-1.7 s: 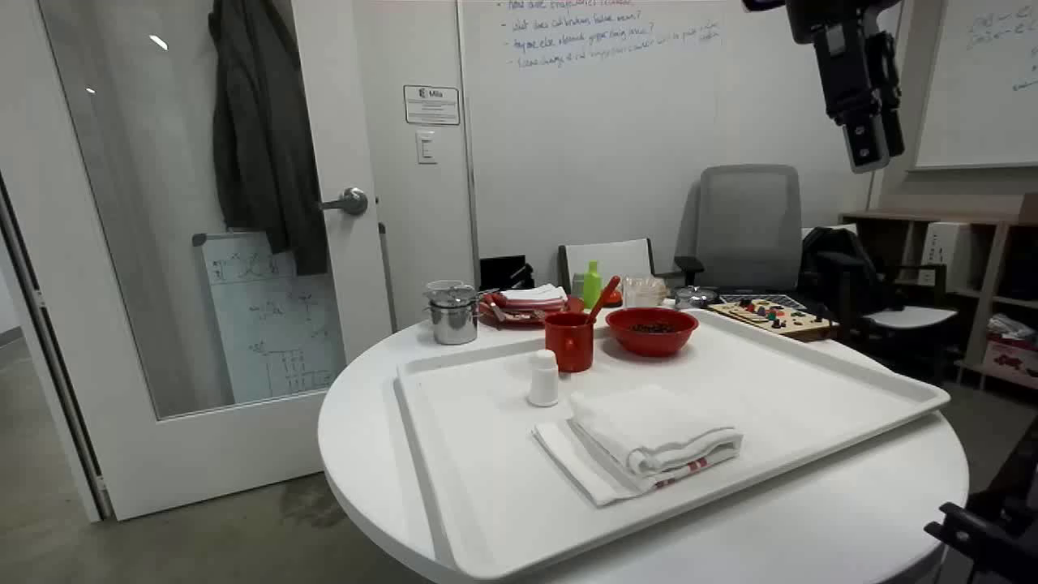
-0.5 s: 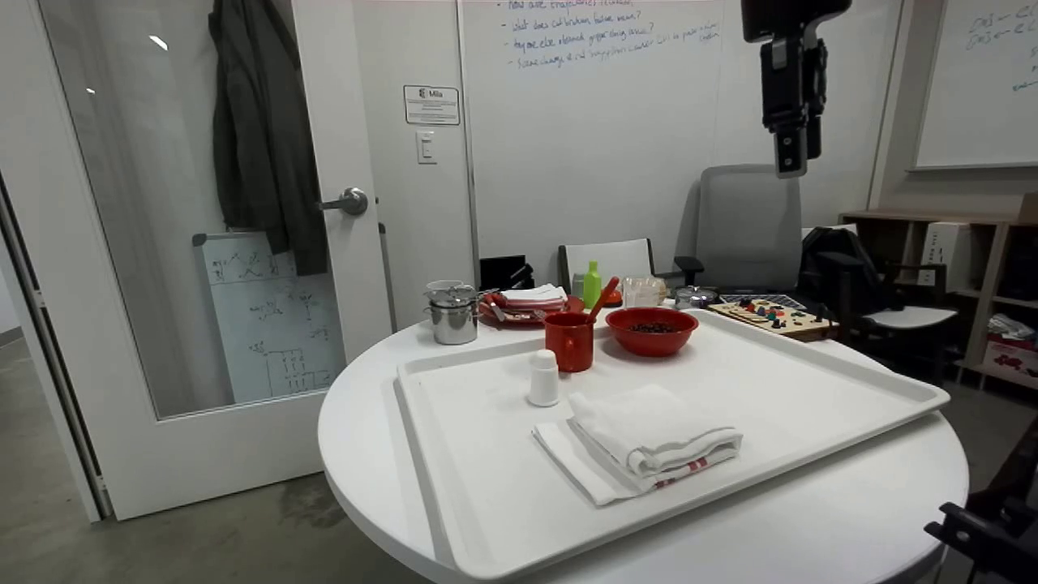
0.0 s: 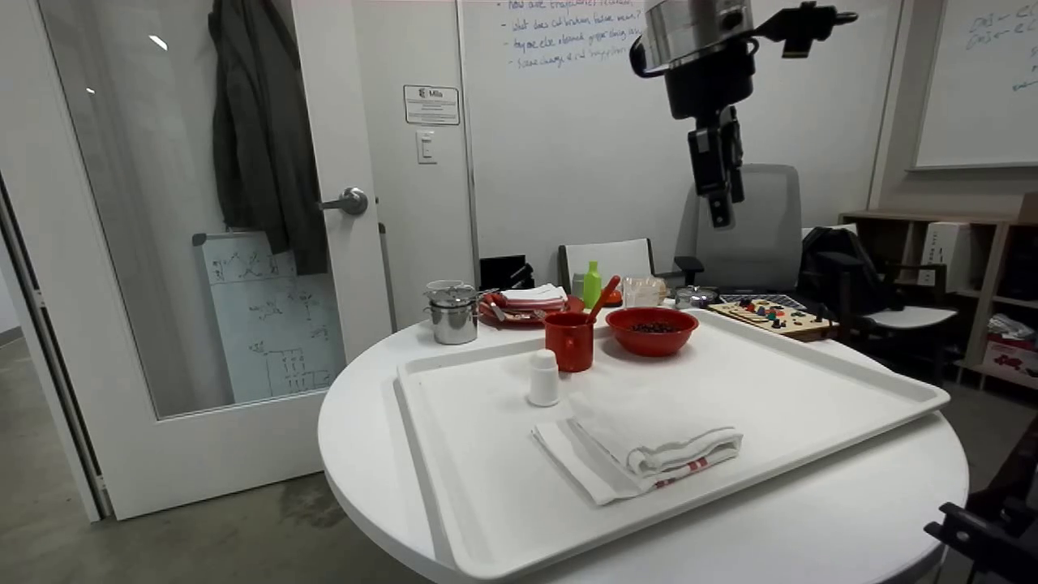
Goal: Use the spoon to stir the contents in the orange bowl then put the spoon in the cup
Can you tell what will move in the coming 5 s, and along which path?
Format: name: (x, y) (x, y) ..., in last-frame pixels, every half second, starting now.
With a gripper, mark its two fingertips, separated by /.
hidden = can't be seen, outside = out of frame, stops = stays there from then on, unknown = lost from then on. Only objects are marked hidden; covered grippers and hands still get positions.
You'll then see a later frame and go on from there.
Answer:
gripper: (733, 202)/(723, 229) (676, 172)/(665, 196) (663, 180)/(653, 202) (662, 201)/(647, 221) (632, 246)/(615, 268) (633, 268)/(617, 291) (630, 279)/(616, 302) (615, 267)/(601, 290) (617, 258)/(602, 279) (614, 265)/(599, 286) (614, 270)/(601, 291)

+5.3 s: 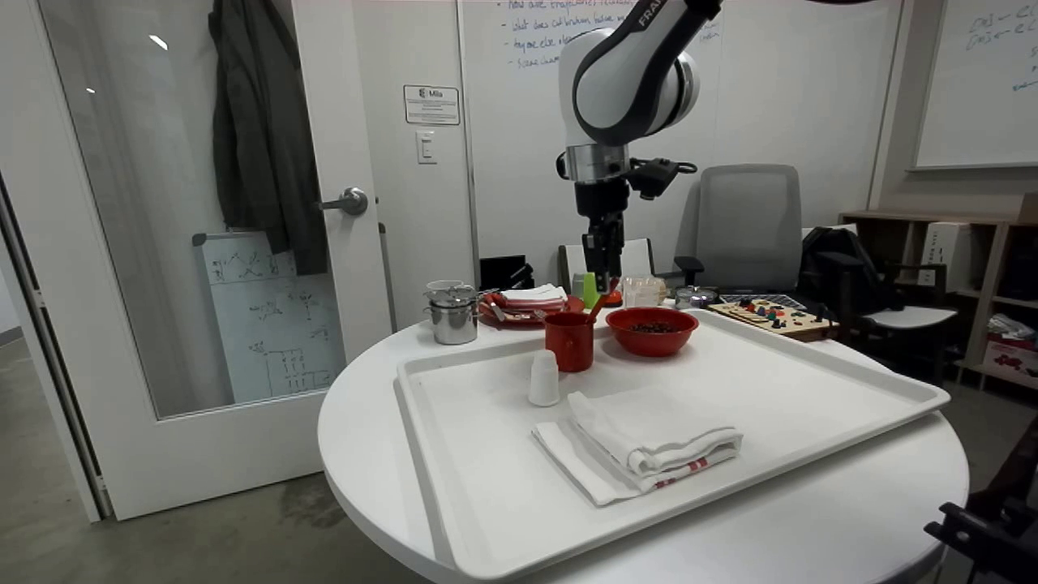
red-handled spoon: (590, 315) (590, 313) (590, 310) (609, 270) (647, 238) (679, 227) (675, 262) (670, 277) (665, 297) (653, 306) (630, 304)
orange-red bowl with dark contents: (652, 331) (652, 331) (652, 331) (652, 331) (652, 331) (652, 331) (652, 331) (652, 331) (651, 331) (641, 333) (629, 336)
gripper: (615, 277)/(604, 294) (611, 288)/(608, 293) (610, 287)/(606, 291) (621, 246)/(618, 250) (667, 185)/(664, 189) (686, 195)/(684, 200) (679, 221)/(676, 227) (674, 241)/(671, 247) (669, 260)/(666, 266) (658, 270)/(655, 276) (629, 271)/(627, 277)

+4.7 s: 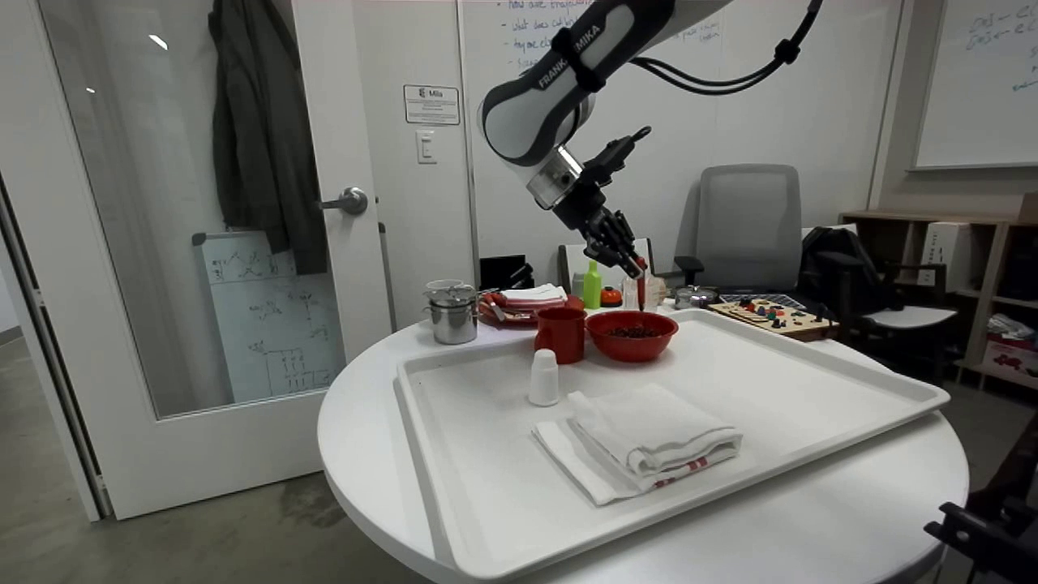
red-handled spoon: (641, 305) (621, 304) (626, 301) (643, 302) (630, 305) (606, 306) (617, 304) (634, 303) (624, 302) (616, 295) (611, 273)
red mug: (560, 336) (555, 337) (553, 337) (553, 337) (549, 337) (542, 337) stops
gripper: (646, 270)/(643, 276) (619, 271)/(616, 277) (628, 266)/(625, 271) (658, 268)/(656, 273) (639, 268)/(636, 274) (608, 274)/(606, 279) (624, 270)/(622, 276) (645, 269)/(643, 274) (631, 268)/(629, 274) (626, 264)/(623, 269) (620, 236)/(616, 242)

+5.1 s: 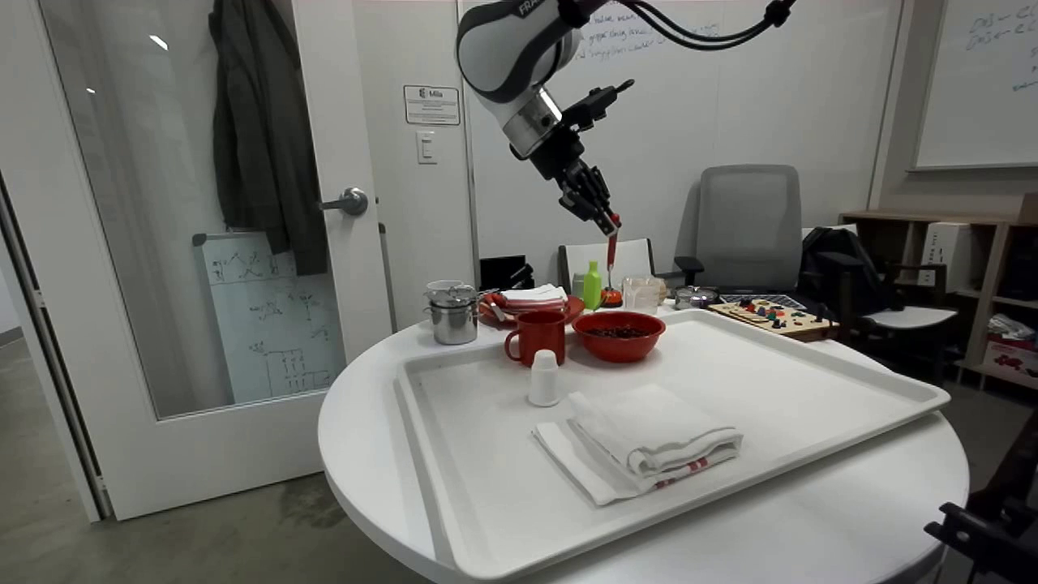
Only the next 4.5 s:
red-handled spoon: (610, 264) (597, 248) (581, 240) (562, 256) (558, 277) (564, 289) (573, 312) stops
gripper: (618, 228)/(615, 233) (606, 211)/(603, 216) (590, 202)/(588, 207) (569, 217)/(566, 223) (564, 238)/(562, 244) (572, 250)/(569, 256) (582, 274)/(580, 280) (576, 267)/(570, 283) (573, 249)/(561, 273) (571, 227)/(555, 256)

